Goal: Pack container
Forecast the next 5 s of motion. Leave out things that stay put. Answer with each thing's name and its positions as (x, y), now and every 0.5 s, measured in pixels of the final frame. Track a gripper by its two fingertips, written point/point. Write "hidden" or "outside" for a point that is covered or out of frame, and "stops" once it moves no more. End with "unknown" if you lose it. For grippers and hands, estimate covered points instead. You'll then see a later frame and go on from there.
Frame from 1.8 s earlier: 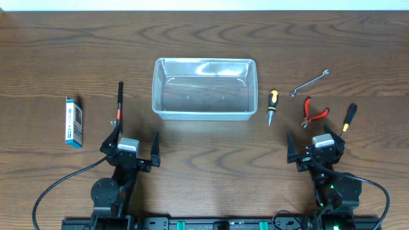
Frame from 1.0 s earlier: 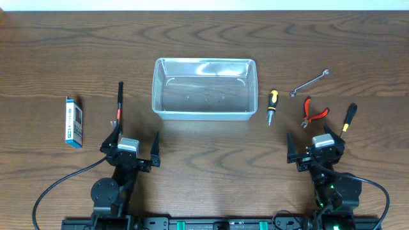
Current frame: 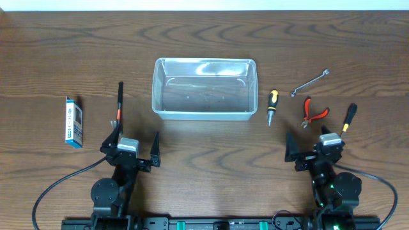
stubby yellow and black screwdriver: (272, 106) (272, 106) (272, 106) (272, 106) (272, 106) (272, 106) (272, 106) (272, 106) (270, 103) (258, 85) (245, 66)
robot's left gripper: (123, 127)/(156, 133) (114, 143)/(148, 141) (110, 134)/(145, 128) stops
robot's right gripper: (287, 132)/(320, 127) (288, 129)/(320, 128) (292, 113)/(326, 118) (276, 103)/(308, 107) (267, 101)/(297, 105) (259, 101)/(287, 104) (257, 103)/(285, 106) (265, 107)/(279, 108) (269, 109)/(275, 109) (272, 103)/(277, 104) (240, 73)/(244, 68)

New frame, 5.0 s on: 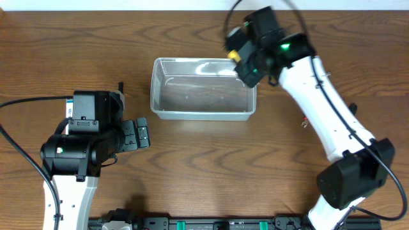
stubby yellow and black screwdriver: (245, 66) (235, 81) (225, 96) (217, 107) stops
robot's left gripper: (110, 136)/(146, 130) (110, 136)/(145, 130) (110, 136)/(146, 130) (108, 136)/(144, 129) (42, 136)/(79, 114) (55, 134)/(91, 115) (58, 136)/(93, 117) stops
robot's right gripper: (240, 73)/(244, 68) (218, 97)/(219, 92) (219, 105)/(220, 101) (217, 115)/(223, 91) (223, 81)/(242, 59) (309, 41)/(340, 58) (308, 70)/(328, 92) (301, 82)/(320, 101) (300, 79)/(320, 97) (299, 80)/(317, 97) (305, 87)/(309, 91)

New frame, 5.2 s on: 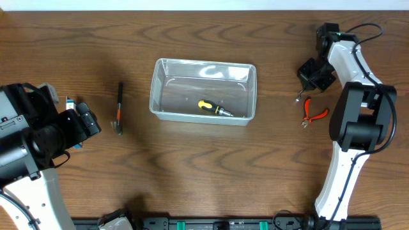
silver wrench: (311, 82) (310, 82) (294, 56) (225, 68) (213, 91) (215, 96) stops
robot's right gripper: (307, 89)/(307, 89) (307, 89)/(307, 89) (288, 59)/(288, 59) (217, 80)/(217, 80) (222, 95)/(222, 94) (220, 97)/(222, 90) (274, 49)/(312, 39) (347, 74)/(386, 92) (329, 88)/(361, 108) (313, 99)/(332, 123) (310, 106)/(327, 130)

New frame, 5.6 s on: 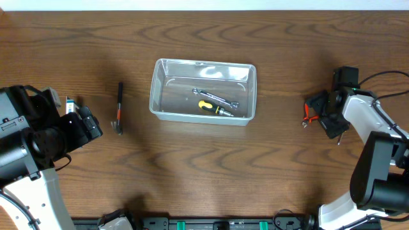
red-handled pliers: (313, 113) (313, 113) (313, 113) (314, 118) (314, 118) (312, 117) (300, 95) (255, 71) (232, 81) (232, 94) (231, 95)
robot's right gripper: (313, 107)/(328, 130) (314, 108)/(329, 131) (317, 114)/(326, 128) (320, 120)/(321, 122) (320, 120)/(321, 122) (320, 120)/(321, 122) (312, 92)/(313, 93) (248, 55)/(250, 54) (226, 85)/(227, 84) (224, 95)/(231, 83) (282, 46)/(321, 43)

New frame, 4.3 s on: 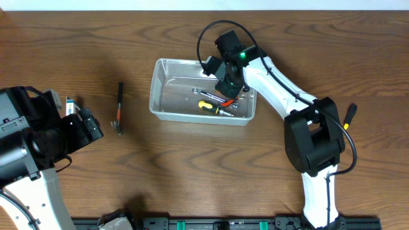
slim black-handled screwdriver: (348, 122) (348, 122) (348, 122) (348, 122) (348, 122) (348, 122) (348, 122) (348, 122) (346, 121) (340, 120) (296, 73)
robot's right gripper: (223, 93)/(230, 83) (227, 72)/(246, 56) (364, 67)/(398, 90) (361, 103)/(387, 127) (346, 109)/(372, 128) (337, 110)/(363, 125) (335, 109)/(362, 124) (341, 114)/(355, 121) (346, 116)/(349, 118) (344, 116)/(347, 118) (294, 57)/(298, 56)

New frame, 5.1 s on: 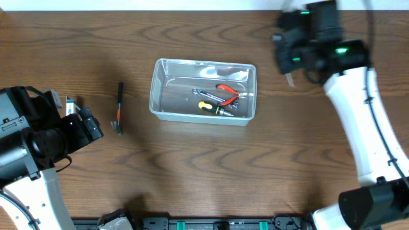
clear plastic container: (203, 91) (203, 91) (203, 91) (203, 91) (203, 91) (203, 91) (203, 91) (208, 93) (216, 94) (219, 94) (220, 94)
stubby yellow and black screwdriver: (215, 109) (215, 109) (215, 109) (215, 111) (215, 111) (215, 111) (215, 111) (220, 111) (227, 111) (230, 111) (231, 111)
silver wrench: (216, 98) (216, 98) (216, 98) (216, 98) (216, 98) (216, 98) (216, 98) (220, 99) (226, 99) (229, 99) (230, 99)
red-handled pliers: (231, 95) (231, 95) (231, 95) (231, 95) (231, 95) (231, 95) (231, 95) (235, 95) (241, 95) stops
slim black-handled screwdriver: (285, 61) hidden hidden (217, 100) (216, 100) (216, 100) (216, 100) (221, 101) (227, 101) (230, 102) (231, 102)
robot's left gripper: (61, 142)/(97, 124) (61, 142)/(97, 124) (61, 142)/(97, 124) (61, 142)/(97, 124) (61, 142)/(97, 124) (61, 142)/(97, 124) (61, 142)/(97, 124) (61, 142)/(97, 124) (61, 142)/(97, 124) (61, 142)/(97, 124) (73, 135)/(110, 124)
robot's right gripper: (271, 52)/(275, 50) (209, 72)/(211, 68) (211, 96)/(213, 92) (215, 96)/(218, 89) (241, 84)/(241, 84) (249, 96)/(249, 96) (252, 95)/(252, 95) (253, 102)/(253, 102) (266, 98)/(266, 98) (254, 93)/(265, 91) (267, 51)/(303, 40)

